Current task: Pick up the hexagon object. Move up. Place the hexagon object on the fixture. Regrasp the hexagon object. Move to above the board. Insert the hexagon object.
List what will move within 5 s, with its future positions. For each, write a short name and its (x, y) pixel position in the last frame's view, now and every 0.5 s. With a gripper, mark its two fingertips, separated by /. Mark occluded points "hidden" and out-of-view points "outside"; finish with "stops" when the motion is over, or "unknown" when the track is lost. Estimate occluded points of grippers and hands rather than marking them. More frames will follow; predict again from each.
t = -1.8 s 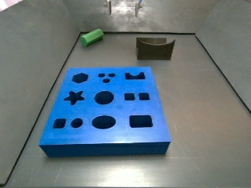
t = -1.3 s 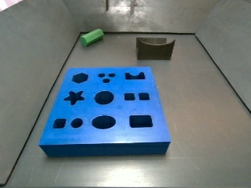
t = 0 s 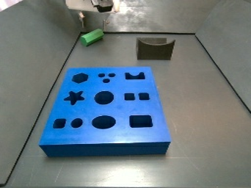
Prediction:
green hexagonal peg: (92, 37) (92, 37) (92, 37) (92, 37) (92, 34) (91, 27) (90, 15) (89, 4) (89, 0) (97, 0) (107, 0)
gripper: (105, 31)/(86, 28) (101, 39)/(84, 37) (97, 40)/(89, 39) (97, 40)/(89, 39) (97, 38)/(89, 37) (97, 28)/(89, 27) (96, 17)/(88, 17) (95, 4)/(86, 3) outside outside (114, 0)/(102, 1)

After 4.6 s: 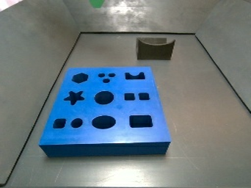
green hexagonal peg: (98, 0) (109, 0) (120, 0) (131, 1) (141, 1) (151, 2) (155, 10) (155, 28) (154, 36) (154, 41) (154, 42)
gripper: outside (117, 1)/(104, 1) (127, 2)/(115, 3) (138, 2)/(126, 2) (149, 2)/(138, 2) (158, 3)/(147, 2) (162, 11)/(150, 11) (160, 32)/(150, 31) (161, 42)/(151, 41) (167, 40)/(145, 38) (171, 23)/(147, 22)

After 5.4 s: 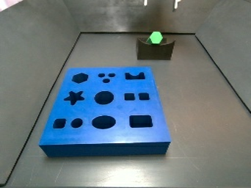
gripper: (174, 11)/(148, 9) (179, 1)/outside (179, 3)/outside (178, 2)/outside outside outside outside (169, 10)/(143, 9) (166, 26)/(142, 26) (165, 39)/(142, 39) (165, 42)/(143, 42)

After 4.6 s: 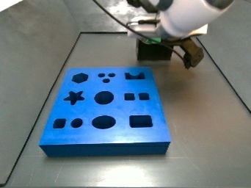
green hexagonal peg: (154, 42) (154, 42) (156, 27) (158, 11) (156, 0) hidden hidden hidden hidden hidden hidden
gripper: (165, 41)/(142, 41) (161, 42)/(147, 42) (161, 29)/(150, 30) (163, 12)/(152, 12) outside outside outside outside outside outside outside

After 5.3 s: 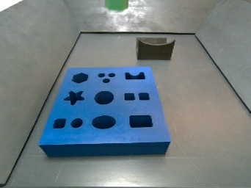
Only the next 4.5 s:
green hexagonal peg: (116, 0) (111, 9) (100, 31) (94, 46) (83, 56) (74, 59) (75, 61) (75, 66) (76, 72) (80, 74)
gripper: outside outside (111, 28)/(95, 26) (103, 45)/(89, 42) (95, 54)/(80, 50) (81, 58)/(67, 54) (83, 60)/(69, 56) (83, 66)/(70, 62) (83, 69)/(70, 65) (88, 71)/(75, 66)

